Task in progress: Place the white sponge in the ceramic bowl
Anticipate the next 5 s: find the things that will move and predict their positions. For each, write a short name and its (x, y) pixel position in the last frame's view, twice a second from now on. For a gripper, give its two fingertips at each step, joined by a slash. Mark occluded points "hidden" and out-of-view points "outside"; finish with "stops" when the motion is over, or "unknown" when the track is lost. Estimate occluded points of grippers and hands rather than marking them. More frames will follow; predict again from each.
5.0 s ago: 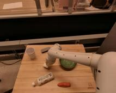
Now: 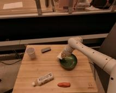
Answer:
robot's right gripper: (62, 58)/(62, 57) (63, 57)/(62, 57) (63, 57)/(62, 57) (63, 57)/(62, 57) (63, 57)/(62, 56) (63, 57)/(62, 56) (64, 57)/(62, 56) stops

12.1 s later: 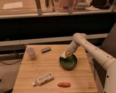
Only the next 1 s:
white sponge: (64, 55) (65, 58) (65, 58)
robot's right gripper: (66, 57)/(66, 56) (67, 59)/(66, 58) (70, 62)/(64, 57)

